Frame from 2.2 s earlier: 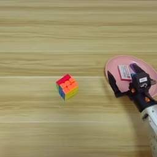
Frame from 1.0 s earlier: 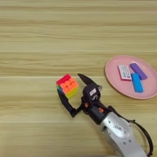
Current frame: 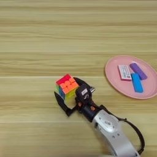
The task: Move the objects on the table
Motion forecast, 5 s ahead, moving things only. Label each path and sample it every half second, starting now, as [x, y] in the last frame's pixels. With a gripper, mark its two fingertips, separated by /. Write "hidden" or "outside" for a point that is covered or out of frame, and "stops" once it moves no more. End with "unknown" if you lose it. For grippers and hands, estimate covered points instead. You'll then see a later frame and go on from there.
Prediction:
multicolored Rubik's cube: [67, 87] [67, 87] [70, 84] [82, 78] [89, 75] stops
black two-finger gripper: [54, 91]/[73, 77] [56, 91]/[73, 79] [62, 85]/[77, 77] [74, 77]/[89, 72] [80, 74]/[98, 71] [78, 76]/[101, 73] [81, 72]/[105, 67] [96, 66]/[121, 63] [120, 63]/[147, 63] [129, 66]/[155, 68] [128, 72]/[152, 73]

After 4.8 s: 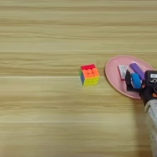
blue rectangular block: [137, 83] [137, 83] [137, 83] [136, 82] [136, 80] [136, 79] [136, 79] [136, 78] [135, 73] [125, 68] [104, 65]
pink round plate: [133, 77] [133, 77] [133, 77] [132, 76] stops
small white and red box: [125, 73] [125, 73] [125, 73] [124, 72] [123, 71] [122, 71] [122, 71] [123, 71] stops
purple rectangular block: [138, 71] [138, 71] [138, 71] [137, 70] [136, 68] [136, 67] [136, 67] [137, 69] stops
black two-finger gripper: [128, 69]/[153, 71] [128, 75]/[152, 75] [128, 80]/[151, 80] [129, 80]/[147, 80] [131, 80]/[143, 79] [132, 80]/[140, 79] [133, 80]/[141, 79] [132, 79]/[140, 78] [131, 75]/[140, 74] [121, 70]/[130, 69] [101, 68]/[110, 66]

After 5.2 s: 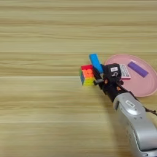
blue rectangular block: [96, 64] [91, 67] [91, 69] stops
pink round plate: [132, 75] [132, 75] [132, 75] [132, 75] [132, 75] [132, 75] [131, 75] [131, 74] [130, 76] [129, 81] [128, 83]
small white and red box: [123, 72] [123, 72] [123, 72] [123, 72] [123, 72] [123, 72] [123, 71] [122, 71] [121, 73] [120, 78] [119, 79]
purple rectangular block: [138, 69] [138, 69] [138, 69] [138, 69] [138, 69] [138, 69] [137, 69] [136, 67] [134, 68] [133, 73] [133, 75]
black two-finger gripper: [93, 67]/[101, 64] [88, 70]/[96, 67] [88, 72]/[97, 69] [89, 72]/[102, 69] [101, 67]/[119, 65] [113, 62]/[136, 62] [121, 63]/[146, 63] [122, 74]/[146, 72] [123, 82]/[146, 79] [121, 87]/[145, 83] [120, 87]/[143, 82]

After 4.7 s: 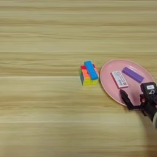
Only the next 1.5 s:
black two-finger gripper: [121, 90]/[144, 85] [119, 85]/[143, 80] [117, 80]/[141, 76] [113, 80]/[136, 76]

